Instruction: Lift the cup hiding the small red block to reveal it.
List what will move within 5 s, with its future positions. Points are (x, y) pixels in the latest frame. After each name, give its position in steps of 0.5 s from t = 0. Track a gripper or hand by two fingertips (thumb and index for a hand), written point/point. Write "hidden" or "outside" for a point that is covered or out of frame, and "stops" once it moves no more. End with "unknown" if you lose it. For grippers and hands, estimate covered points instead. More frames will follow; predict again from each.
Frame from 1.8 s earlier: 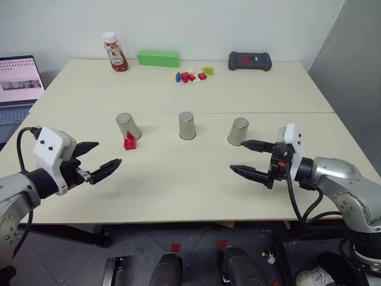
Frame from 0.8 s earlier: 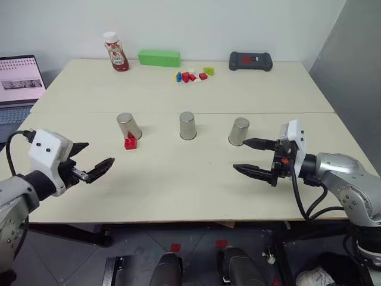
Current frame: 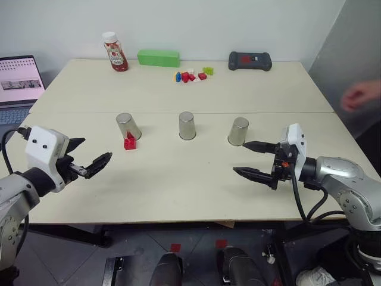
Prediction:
steel cup: (129, 126) (129, 126) (126, 137) (161, 132) (175, 129) (175, 129) (174, 129) (173, 129) (171, 127) (168, 125) (173, 128)
steel cup: (187, 126) (187, 126) (187, 126) (141, 125) (122, 125) stops
left gripper: (85, 139)/(112, 153) (86, 139)/(113, 154) (89, 140)/(115, 154) (90, 142)/(115, 156) (93, 143)/(117, 159) (102, 149)/(122, 166) (110, 152)/(127, 172) (112, 152)/(129, 172) (112, 152)/(129, 172) (110, 151)/(129, 171) (110, 149)/(129, 170)
right gripper: (242, 144)/(233, 169) (241, 144)/(232, 169) (242, 151)/(233, 176) (241, 151)/(232, 176) (231, 145)/(221, 168) (205, 130)/(190, 148) (183, 119)/(170, 133) (172, 117)/(162, 131) (171, 116)/(164, 125) (172, 115)/(167, 122) (170, 113)/(165, 120)
human hand on the left: (349, 109)/(342, 104) (133, 129)/(113, 117) (132, 139)/(112, 134) (168, 133)/(150, 134) (245, 109)/(235, 108) outside outside outside outside outside outside
human hand on the right: outside outside (188, 102)/(173, 106) (143, 113)/(125, 115) (254, 89)/(250, 101) outside outside outside outside outside outside

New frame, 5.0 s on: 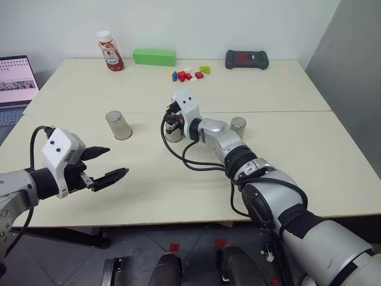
steel cup: (173, 128) (174, 128) (175, 128) (175, 127) (175, 127) (175, 127) (168, 125) (150, 128) (142, 131) stops
left gripper: (110, 149)/(129, 170) (108, 146)/(127, 166) (112, 140)/(132, 158) (136, 128)/(155, 143) (161, 118)/(177, 132) (170, 118)/(184, 128) (164, 116)/(178, 124) (147, 120)/(161, 126) (139, 120)/(156, 129) (134, 108)/(155, 119) (104, 113)/(126, 131)
right gripper: (170, 113)/(165, 120) (195, 124)/(182, 136) (207, 137)/(193, 155) (216, 146)/(203, 168) (223, 149)/(209, 171) (224, 149)/(210, 172) (223, 149)/(209, 171) (222, 148)/(209, 170) (222, 147)/(208, 169) (222, 145)/(208, 166) (233, 138)/(219, 160)

